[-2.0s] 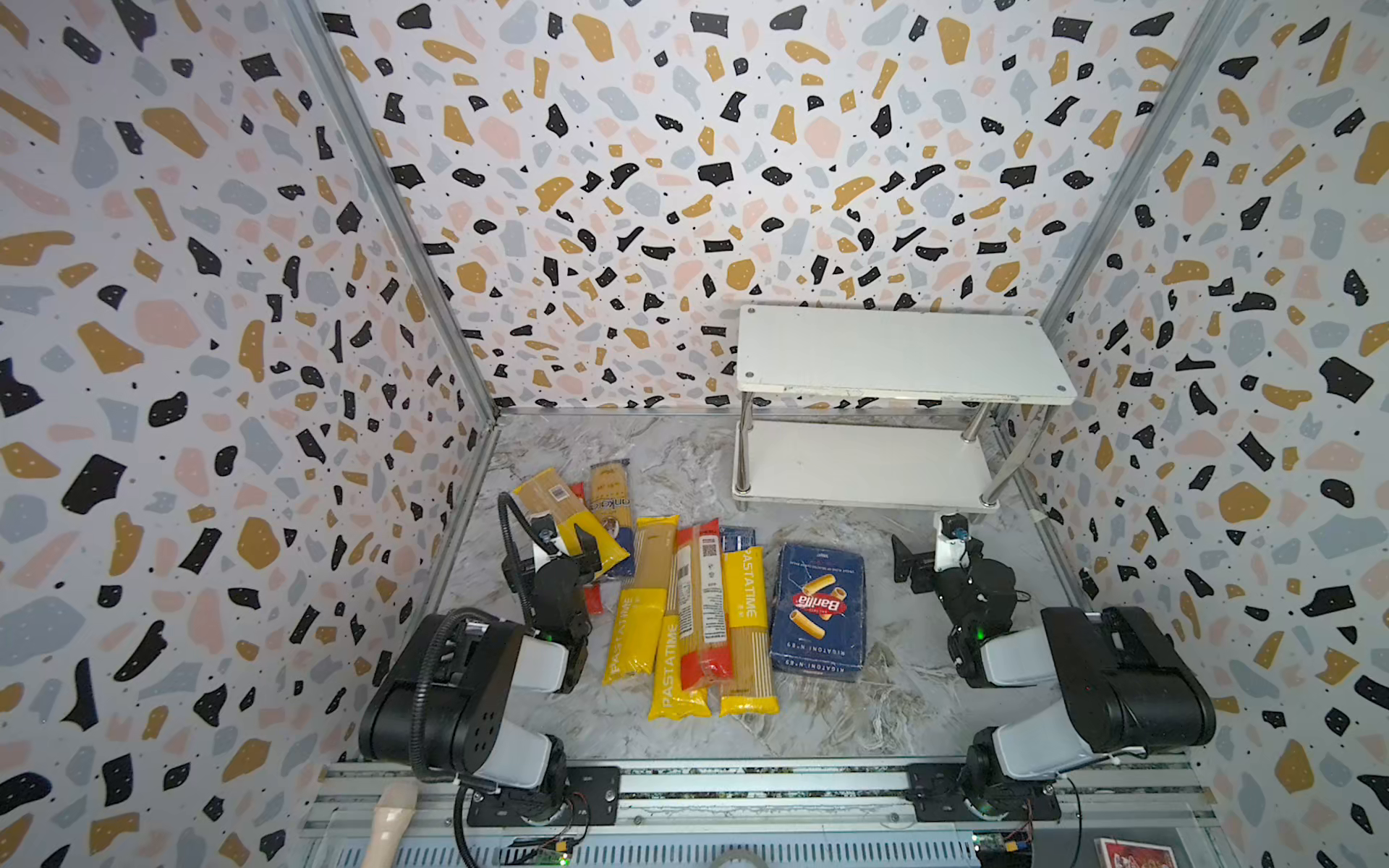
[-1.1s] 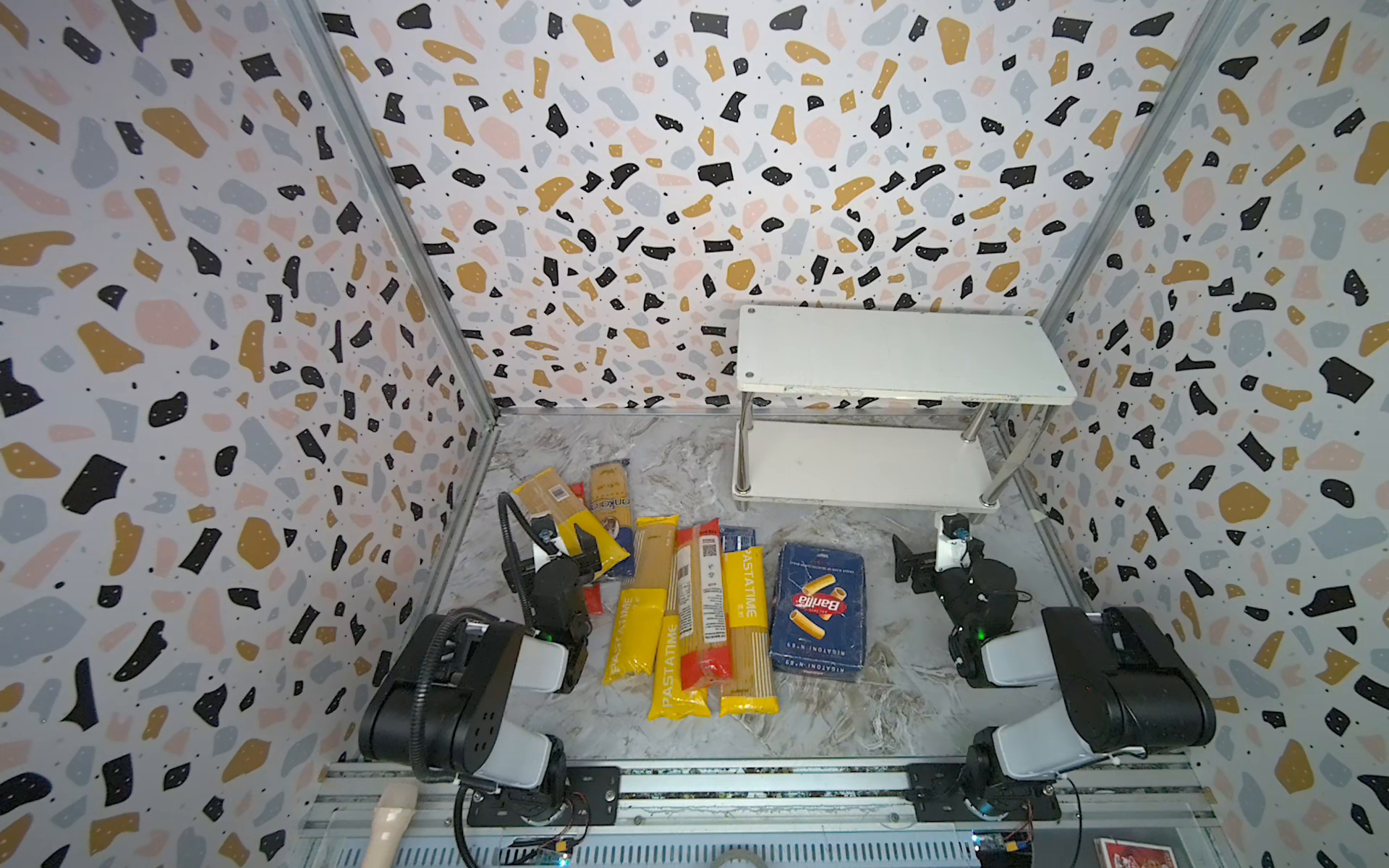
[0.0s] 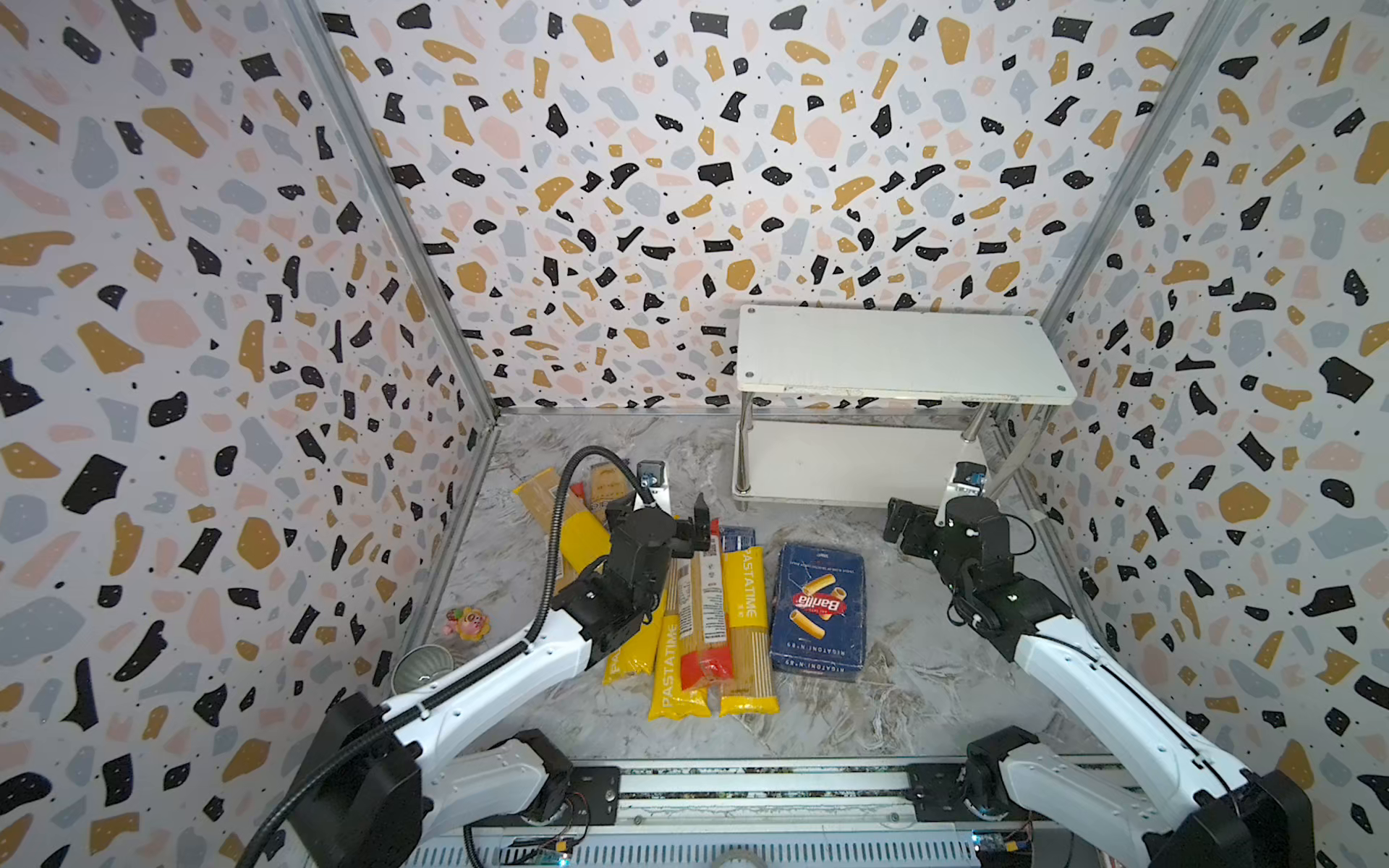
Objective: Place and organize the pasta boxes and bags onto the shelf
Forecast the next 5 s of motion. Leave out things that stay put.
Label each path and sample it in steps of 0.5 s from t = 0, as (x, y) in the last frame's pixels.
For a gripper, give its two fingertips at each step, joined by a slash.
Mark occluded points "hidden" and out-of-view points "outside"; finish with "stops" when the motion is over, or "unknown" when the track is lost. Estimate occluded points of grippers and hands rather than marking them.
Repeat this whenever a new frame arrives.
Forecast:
robot's left gripper: (637, 493)/(698, 496) (708, 551)/(762, 560) (762, 575)/(810, 588) (775, 592)/(821, 607) (781, 597)/(822, 609) (790, 595)/(815, 600) stops
robot's right gripper: (892, 501)/(948, 515) (856, 595)/(899, 607) (851, 622)/(893, 633) (846, 621)/(887, 632) (841, 641)/(880, 651) (825, 639)/(861, 648) (812, 632)/(846, 639) (814, 637)/(845, 643) (806, 628)/(835, 634) stops

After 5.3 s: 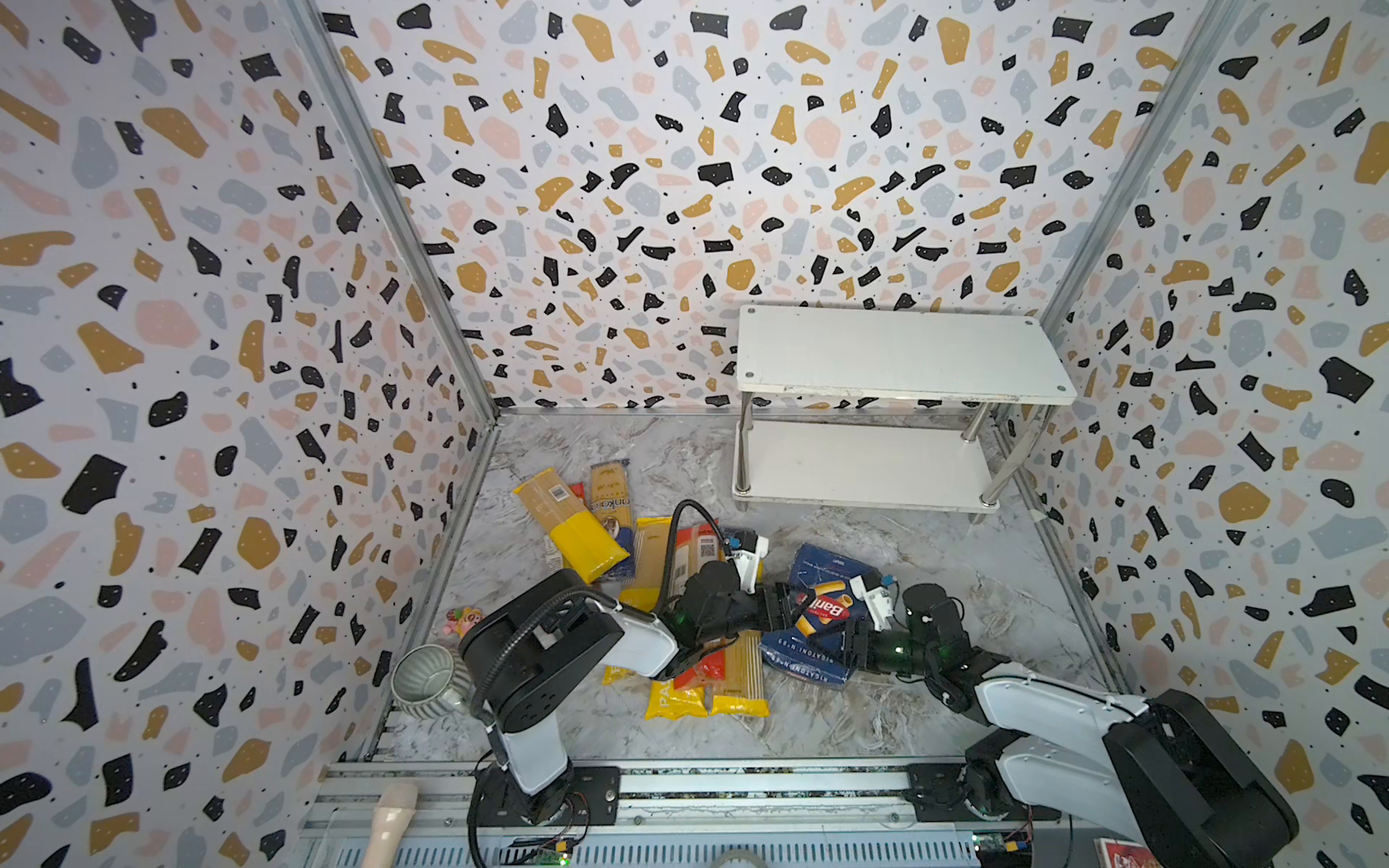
blue Barilla rigatoni box: (823, 614) (807, 611) (801, 601) (801, 586) (817, 545) (857, 465) (919, 384) (996, 321) (1002, 329) (1003, 336) (1001, 342)
robot's left gripper: (788, 599)/(815, 599) (753, 603)/(788, 603) (727, 598)/(765, 598) (702, 588)/(742, 587) (677, 572)/(725, 572) (676, 557)/(726, 558) (719, 529)/(771, 537) (748, 527)/(801, 540) (751, 524)/(804, 537) (755, 526)/(807, 539) (760, 533)/(812, 545)
robot's right gripper: (808, 640)/(825, 645) (812, 624)/(823, 628) (812, 623)/(820, 628) (814, 616)/(818, 623) (828, 579)/(829, 580) (853, 511)/(855, 515) (919, 405)/(920, 413) (1011, 338)/(1012, 352) (1009, 344)/(1010, 360) (1020, 334)/(1023, 358) (1049, 332)/(1056, 368)

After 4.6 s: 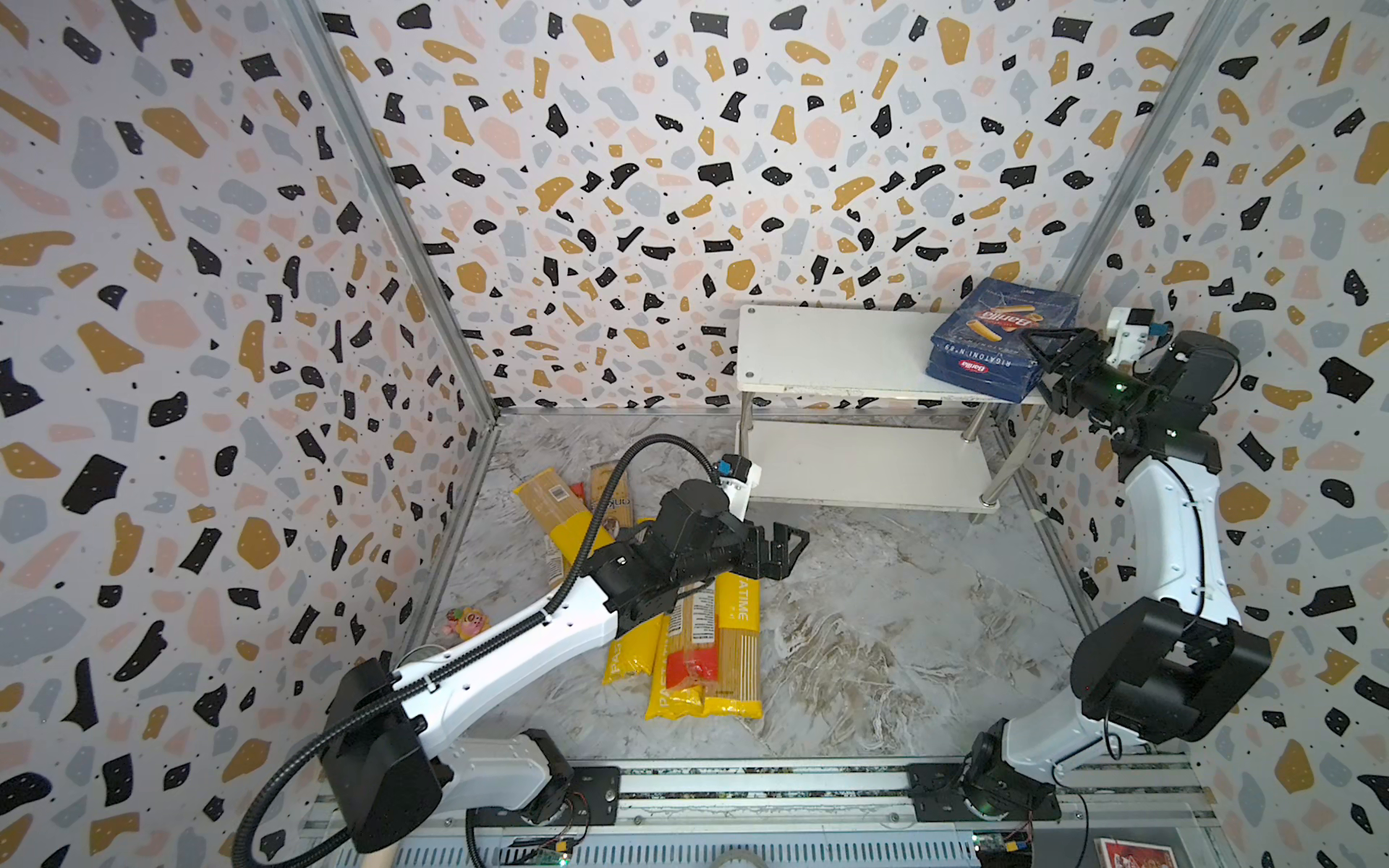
robot's left gripper: (757, 527)/(809, 540) (760, 533)/(812, 545) (757, 531)/(809, 543) (734, 542)/(786, 554) (729, 542)/(781, 553) (728, 544)/(781, 555) (733, 542)/(786, 554) (842, 404)/(902, 421) (920, 413)/(976, 431) (908, 403)/(968, 425) (797, 404)/(860, 425)
robot's right gripper: (1024, 331)/(1028, 361) (1049, 334)/(1058, 369) (1011, 348)/(1049, 374) (957, 411)/(1020, 430) (995, 405)/(1060, 430) (1036, 403)/(1099, 432) (1016, 406)/(1084, 430) (956, 505)/(1014, 525) (936, 528)/(989, 543) (932, 522)/(986, 538) (916, 413)/(975, 420)

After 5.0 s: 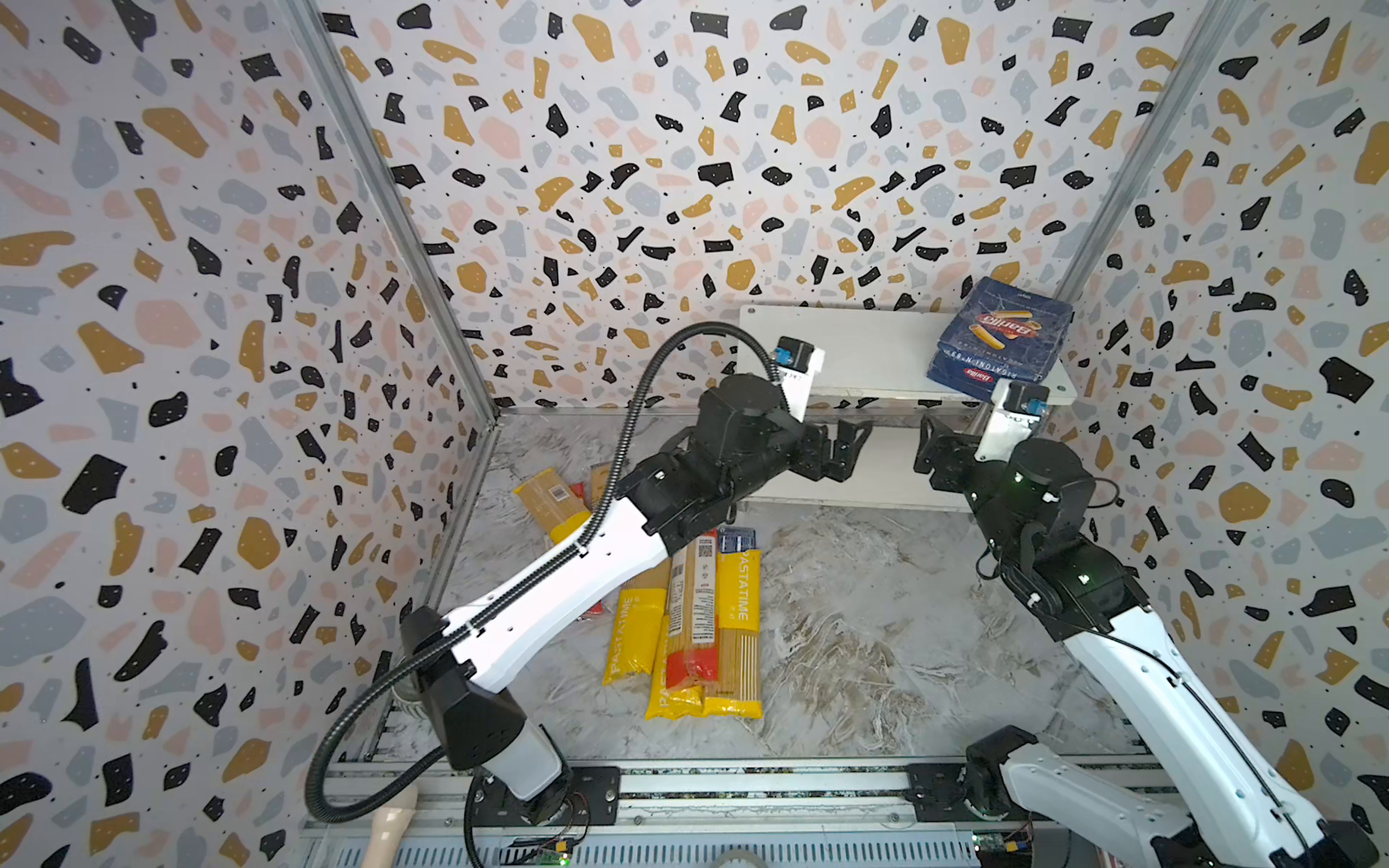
robot's left gripper: (807, 403)/(871, 425) (699, 436)/(758, 447) (682, 440)/(741, 451) (689, 444)/(747, 453) (696, 447)/(753, 455) (700, 448)/(755, 456) (677, 463)/(734, 471) (628, 553)/(684, 553) (617, 589)/(672, 585) stops
robot's right gripper: (923, 418)/(982, 426) (812, 384)/(877, 377) (834, 336)/(902, 334) (867, 334)/(930, 338) (888, 348)/(949, 355) (896, 352)/(958, 359) (823, 373)/(893, 364) (771, 563)/(828, 538) (763, 643)/(812, 622) (741, 675)/(782, 655) (717, 677)/(748, 661)

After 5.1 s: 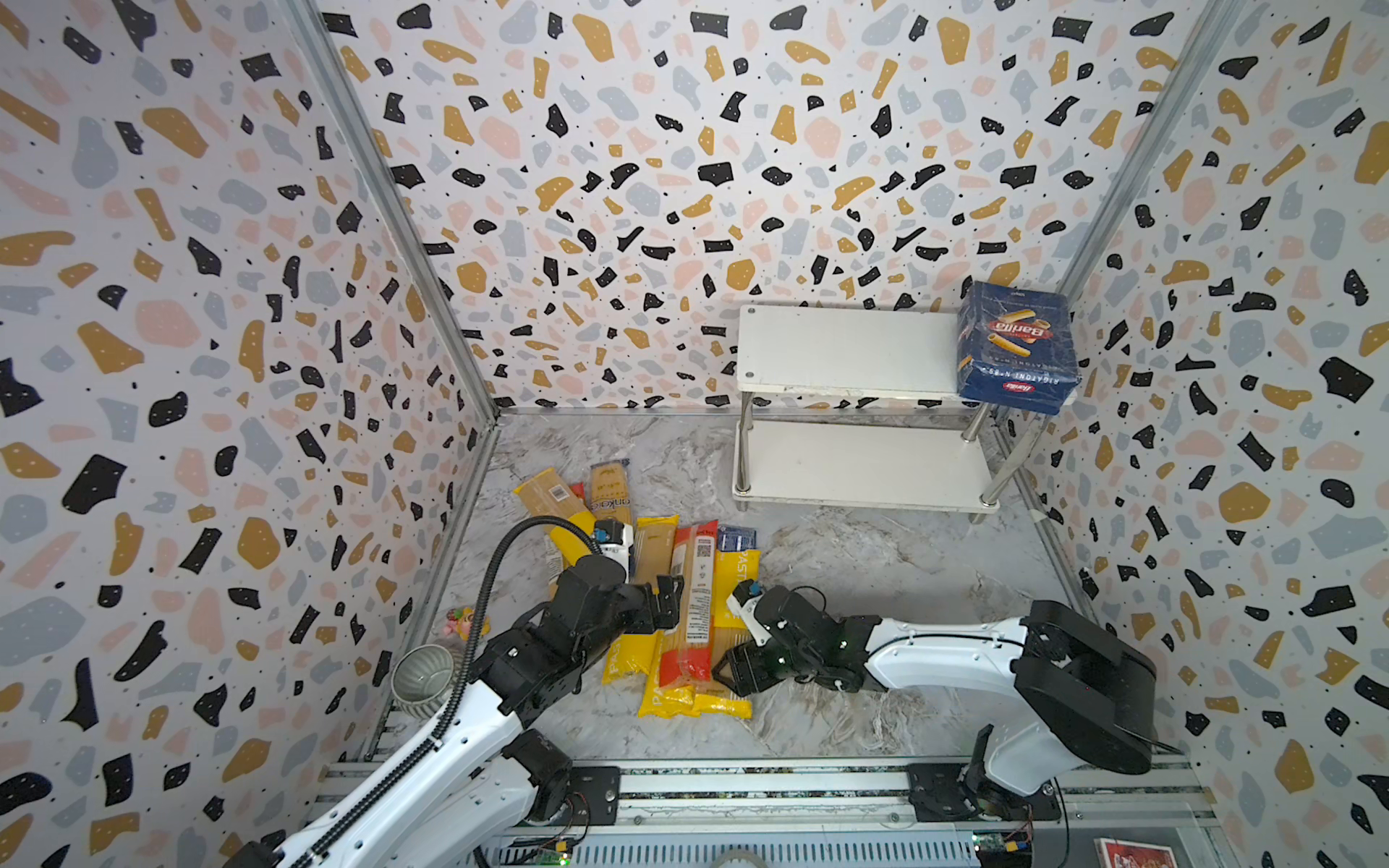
yellow spaghetti bag: (731, 631) (712, 623) (718, 616) (742, 614) (736, 614) (740, 616) (748, 617) (746, 621) (742, 621) (740, 621) (729, 603)
robot's left gripper: (624, 581)/(680, 580) (622, 577)/(679, 579) (623, 579)/(680, 582) (634, 591)/(688, 591) (685, 624)/(724, 625) (711, 626)/(736, 625) (727, 622)/(740, 622) (730, 620)/(739, 618) (723, 629)/(729, 628) (708, 630)/(714, 629) (685, 636)/(705, 634)
robot's right gripper: (713, 676)/(744, 661) (702, 662)/(719, 656) (728, 648)/(737, 645) (754, 641)/(759, 640) (748, 642)/(753, 642) (750, 644)/(760, 643) (736, 659)/(760, 652) (720, 664)/(748, 655) (711, 660)/(743, 652) (702, 658)/(742, 649) (710, 641)/(730, 639)

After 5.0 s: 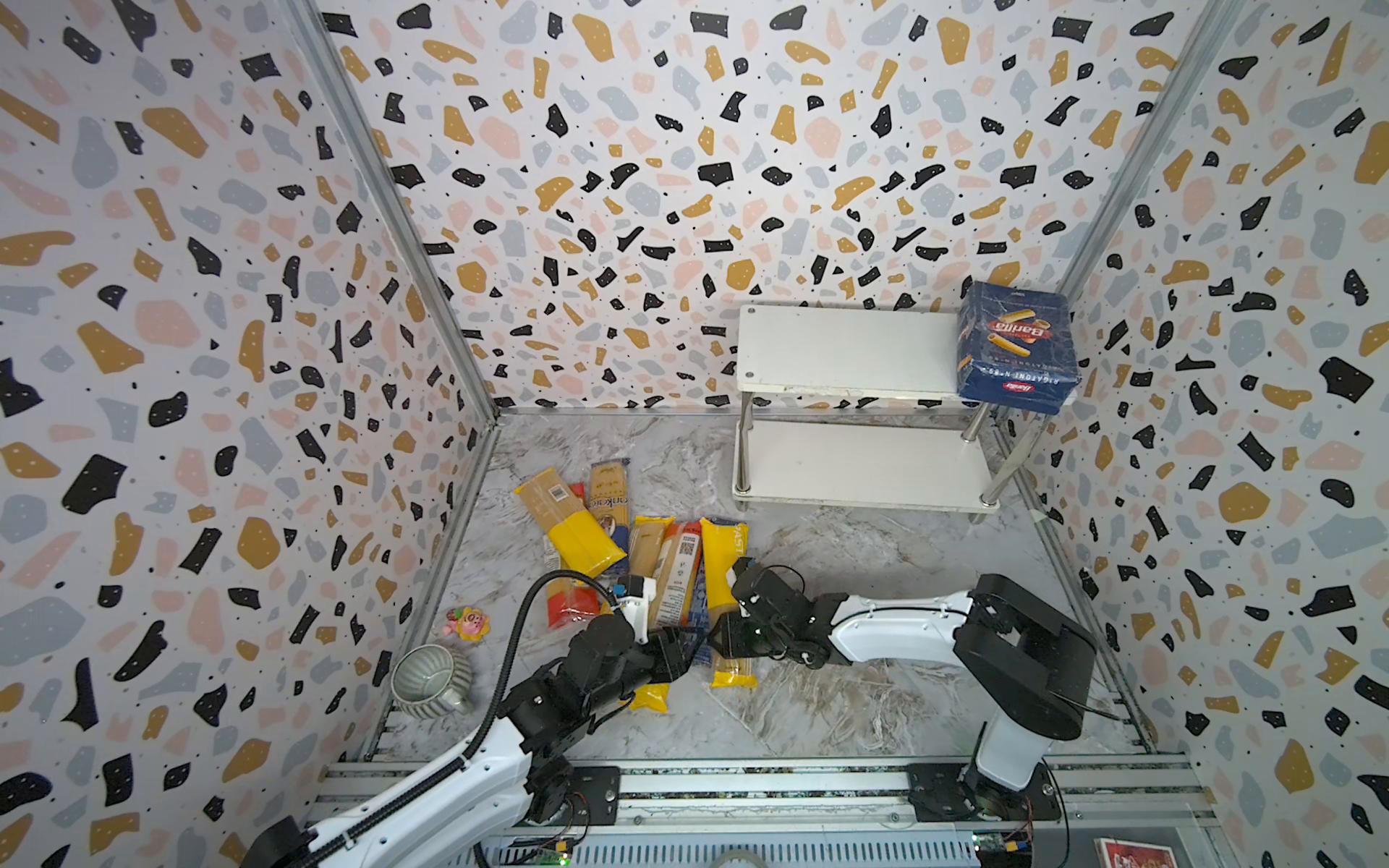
yellow spaghetti bag: (729, 603) (766, 610) (777, 612) (794, 510) (829, 429) (875, 362) (913, 309) (915, 325) (909, 347) stops
robot's left gripper: (685, 636)/(705, 634) (668, 606)/(715, 607) (666, 598)/(716, 598) (665, 568)/(717, 570) (677, 558)/(728, 562) (693, 553)/(742, 558) (699, 551)/(748, 555) (701, 552)/(749, 556) (700, 553)/(748, 556) (660, 559)/(711, 563) (614, 593)/(668, 591)
robot's right gripper: (710, 641)/(730, 639) (750, 647)/(767, 647) (767, 649)/(783, 646) (774, 566)/(791, 562) (805, 414)/(827, 411) (876, 348)/(898, 351) (887, 348)/(909, 351) (894, 351)/(930, 355) (895, 328)/(939, 331) (828, 434)/(882, 421) (757, 609)/(806, 584)

